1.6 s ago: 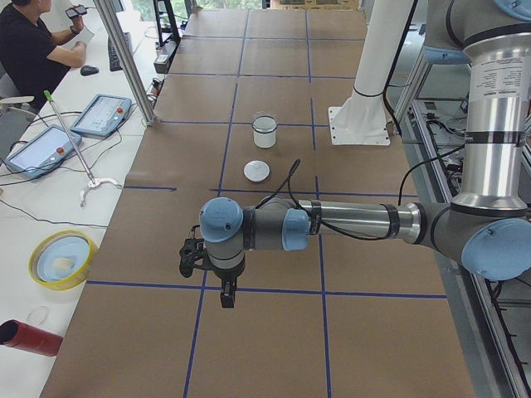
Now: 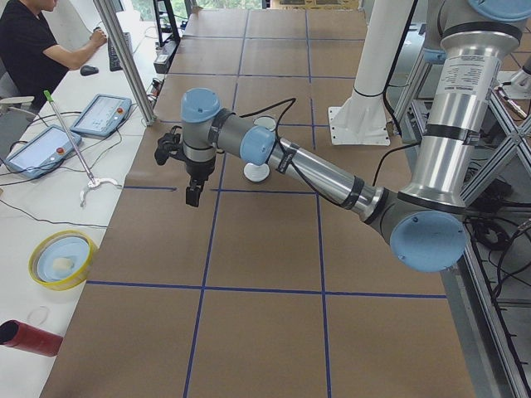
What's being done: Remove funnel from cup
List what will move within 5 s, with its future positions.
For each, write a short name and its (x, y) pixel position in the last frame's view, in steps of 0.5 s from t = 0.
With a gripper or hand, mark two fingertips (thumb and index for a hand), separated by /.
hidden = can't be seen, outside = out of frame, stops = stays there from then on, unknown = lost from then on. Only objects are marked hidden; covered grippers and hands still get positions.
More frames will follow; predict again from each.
clear glass funnel: (265, 123) (265, 123) (265, 123) (265, 123) (265, 122) (266, 121) (266, 120) (265, 115) (255, 111) (232, 116) (209, 121)
robot's left gripper: (194, 210)/(204, 186) (206, 158)/(215, 139) (234, 139)/(240, 123) (259, 137)/(264, 122) (264, 138)/(267, 128) (265, 134)/(266, 131) (265, 129)/(266, 129) (263, 124)/(263, 123) (255, 113)/(255, 112) (232, 107)/(233, 106) (202, 123)/(202, 122)

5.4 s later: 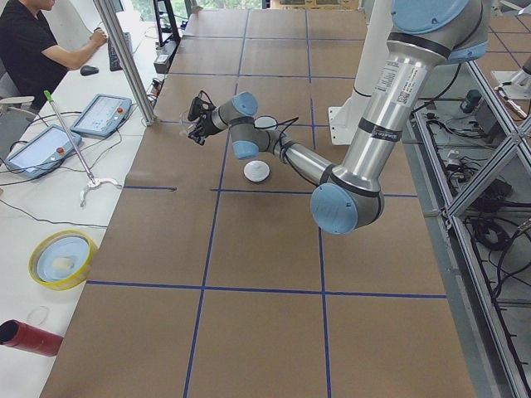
clear glass funnel: (190, 124) (196, 137) (202, 149) (203, 155) (201, 158) stops
robot's left gripper: (191, 141)/(191, 140) (204, 157)/(204, 156) (208, 165)/(208, 164) (204, 169)/(204, 168) (203, 174)/(203, 168) (204, 177)/(207, 160) (208, 171)/(212, 153) (226, 174)/(231, 155) (240, 170)/(245, 153) (248, 171)/(253, 155) (254, 173)/(259, 157)

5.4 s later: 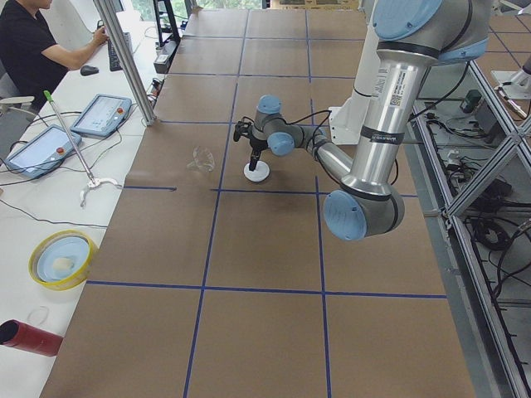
white round lid: (256, 171) (256, 171) (256, 171) (256, 171) (256, 171) (256, 171) (256, 171) (256, 169) (255, 160) (251, 138) (254, 124)
human hand on the left: outside outside outside outside outside outside (87, 38)/(91, 39) (87, 32)/(91, 33) stops
robot's left gripper: (249, 169)/(254, 154) (246, 171)/(251, 156) (247, 173)/(251, 159) (250, 173)/(254, 161) (251, 173)/(255, 162) (253, 173)/(256, 162) (256, 172)/(259, 162) (256, 170)/(258, 164) (257, 164)/(259, 158) (251, 141)/(252, 135) (251, 114)/(252, 108)

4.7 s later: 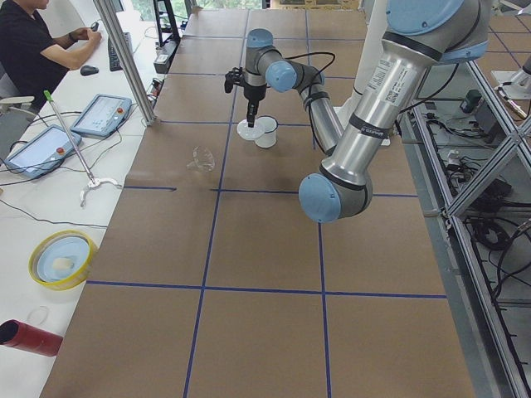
white round lid: (250, 129) (256, 121) (262, 112) (263, 115) (264, 119) stops
robot's left gripper: (251, 128)/(252, 122) (253, 111)/(254, 105) (264, 113)/(265, 107) (265, 117)/(265, 112) stops

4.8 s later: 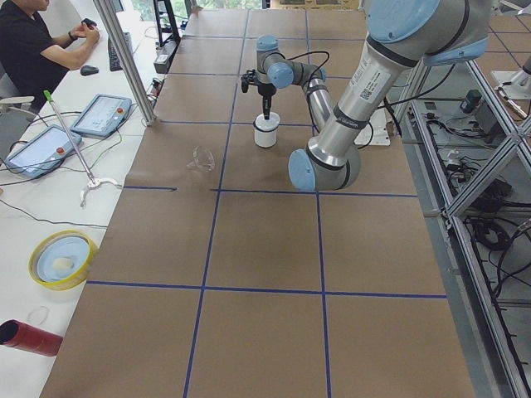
black handheld device: (89, 23) (87, 23) (85, 23) (85, 23) (84, 22) (86, 16) (102, 20) (120, 25) (133, 28) stops
human hand on the left: (82, 25)/(87, 26) (80, 24)/(84, 22) (78, 23)/(82, 19) (78, 23)/(82, 19) (77, 22)/(81, 18) (79, 20)/(84, 17) outside outside outside outside (67, 51)/(76, 53)
human hand on the right: (85, 25)/(95, 27) (83, 21)/(92, 25) (82, 19)/(90, 24) (83, 19)/(90, 24) (83, 19)/(91, 23) (85, 18)/(95, 19) (101, 20)/(109, 20) (118, 22)/(125, 21) (121, 28)/(128, 26) (95, 43)/(103, 40) (71, 56)/(79, 54)
robot's left gripper: (267, 120)/(268, 115) (267, 120)/(267, 115) (266, 120)/(267, 115) (266, 120)/(266, 115) (265, 121)/(265, 116) (264, 123)/(265, 111) (259, 122)/(261, 108) (245, 123)/(248, 108) (213, 155)/(223, 139) (189, 211)/(204, 191) (203, 268)/(217, 241)

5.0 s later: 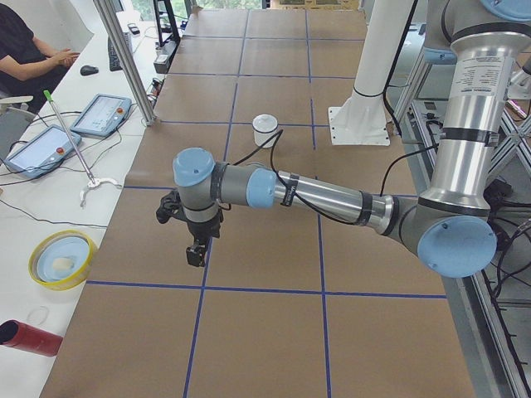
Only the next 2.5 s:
human hand on the right: (71, 56)/(79, 54) (71, 56)/(79, 54) (71, 56)/(80, 53) (69, 53)/(77, 54) (67, 49)/(74, 54) (67, 46)/(74, 50)
robot's left gripper: (202, 265)/(216, 239) (222, 294)/(232, 264) (226, 300)/(236, 270) stops

